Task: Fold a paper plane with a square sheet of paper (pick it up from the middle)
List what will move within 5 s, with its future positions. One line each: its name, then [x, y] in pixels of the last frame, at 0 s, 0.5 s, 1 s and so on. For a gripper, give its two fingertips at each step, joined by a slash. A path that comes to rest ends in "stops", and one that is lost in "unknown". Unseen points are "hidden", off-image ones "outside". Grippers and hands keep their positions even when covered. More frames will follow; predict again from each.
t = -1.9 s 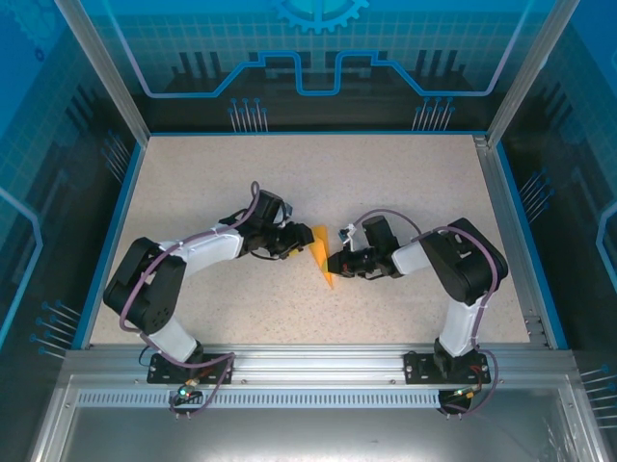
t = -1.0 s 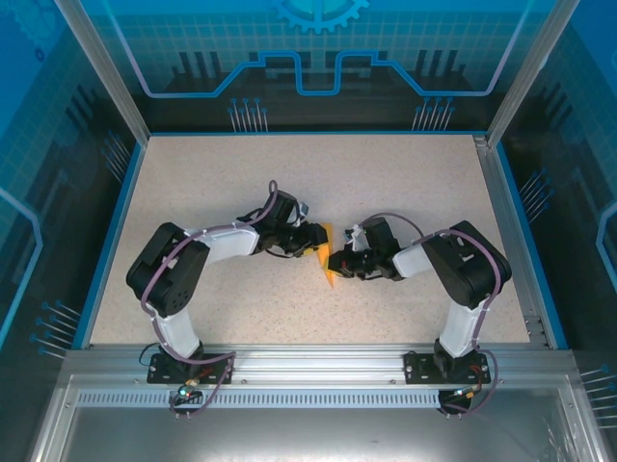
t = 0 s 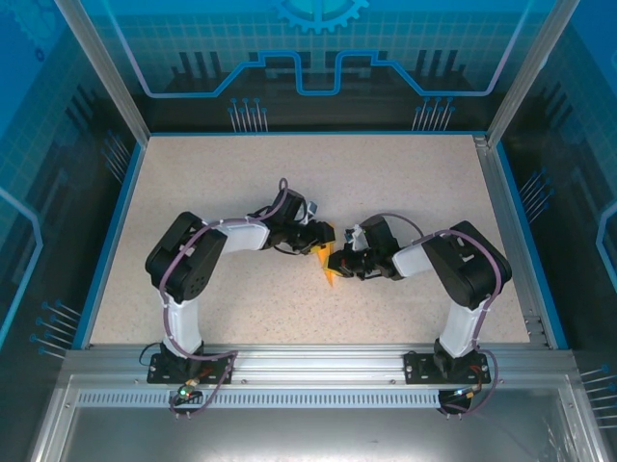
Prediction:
robot's right gripper: [326, 267]/[326, 267] [328, 265]/[328, 265] [328, 263]/[328, 263] [328, 264]/[328, 264] [327, 264]/[328, 265] [330, 267]/[331, 268] [329, 269]/[331, 270] [331, 271]/[331, 272] [332, 276]/[334, 277] stops

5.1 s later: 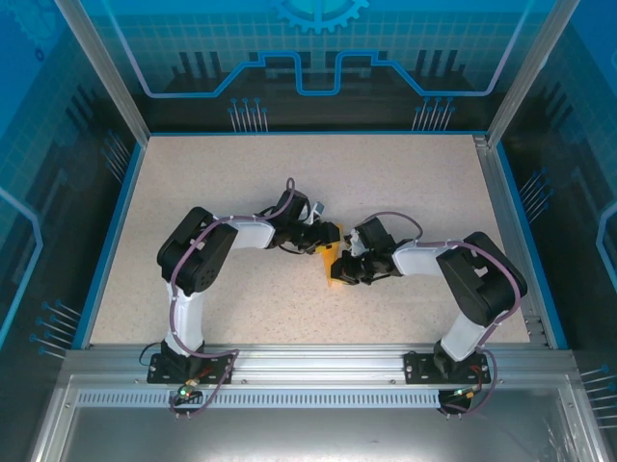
robot's right gripper: [330, 277]/[332, 278] [332, 277]/[336, 278] [328, 266]/[328, 267] [326, 270]/[326, 270] [325, 275]/[326, 276] [326, 280]/[327, 280] [327, 283]/[328, 284] [328, 280]/[330, 281] [323, 271]/[325, 272] [322, 268]/[323, 269] [325, 273]/[325, 273]

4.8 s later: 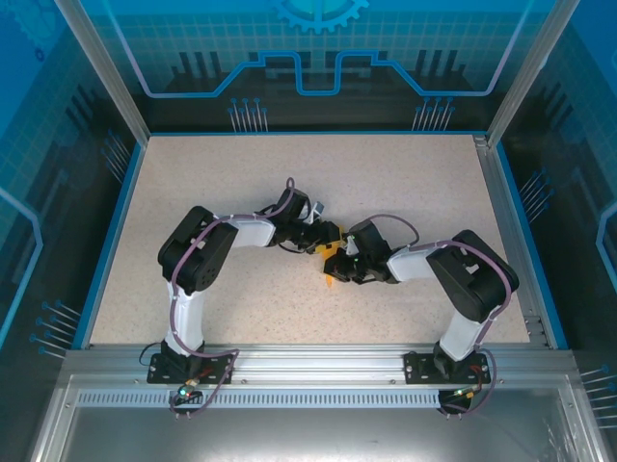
robot's left gripper: [330, 247]/[341, 241] [325, 242]/[337, 235] [330, 243]/[333, 241] [329, 247]/[329, 247] [328, 252]/[328, 252] [323, 243]/[323, 243] [313, 229]/[313, 229] [305, 215]/[305, 215] [329, 247]/[329, 247] [329, 253]/[329, 253] [329, 254]/[329, 253]

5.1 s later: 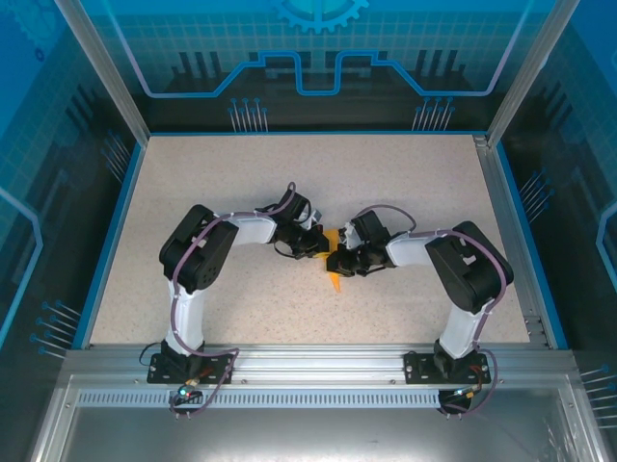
robot's left gripper: [329, 254]/[329, 254] [329, 253]/[329, 253] [329, 254]/[329, 254] [329, 254]/[329, 254] [329, 254]/[329, 254] [329, 254]/[330, 253] [328, 249]/[329, 248] [332, 262]/[332, 262] [330, 262]/[330, 262] [317, 231]/[317, 231] [312, 220]/[312, 220]
robot's right gripper: [326, 270]/[327, 271] [327, 277]/[329, 277] [330, 283]/[332, 283] [339, 297]/[341, 297] [324, 270]/[326, 270] [330, 281]/[331, 281] stops

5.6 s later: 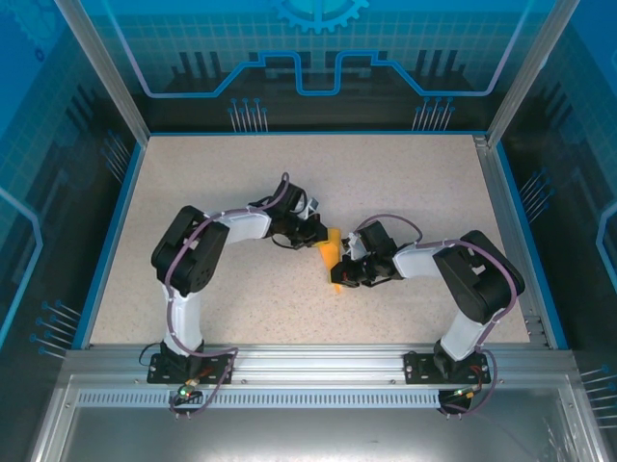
robot's left gripper: [327, 241]/[327, 241] [325, 244]/[325, 244] [313, 227]/[313, 227] [300, 220]/[308, 215] [315, 247]/[334, 243] [314, 246]/[336, 244] [315, 249]/[339, 248] [312, 250]/[330, 250] [306, 253]/[315, 252] stops
robot's right gripper: [330, 281]/[331, 281] [330, 281]/[331, 282] [330, 281]/[331, 281] [329, 270]/[335, 272] [367, 259]/[380, 265] [362, 266]/[375, 272] [352, 267]/[366, 272] [349, 264]/[363, 269] [334, 261]/[347, 265] [328, 261]/[340, 264] [323, 263]/[335, 265]

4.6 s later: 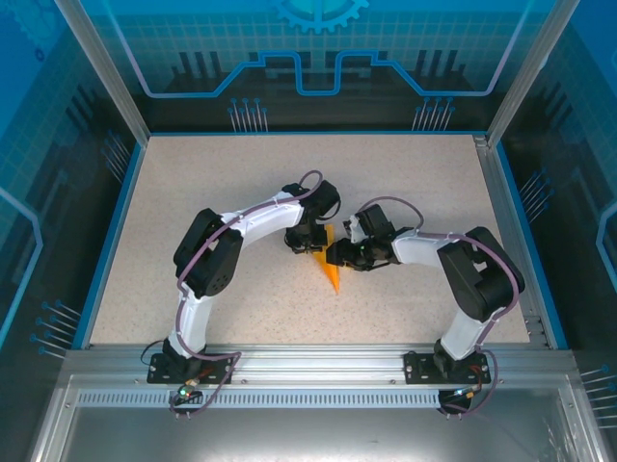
orange folded paper plane: [324, 251] [322, 252] [321, 252] [323, 252] [323, 252] [323, 251] [327, 242] [330, 234] [330, 232] stops
robot's left gripper: [305, 252]/[312, 252] [305, 253]/[312, 253] [304, 254]/[311, 253] [304, 254]/[310, 253] [304, 254]/[310, 253] [304, 253]/[311, 252] [298, 246]/[307, 244] [268, 239]/[278, 234] stops
robot's right gripper: [327, 261]/[339, 264] [323, 262]/[334, 265] [320, 268]/[333, 269] [326, 267]/[337, 268] [326, 269]/[335, 269] [326, 269]/[333, 269] [330, 264]/[330, 264] [335, 242]/[336, 242] [334, 249]/[338, 249] [328, 248]/[338, 248] [324, 247]/[338, 246]

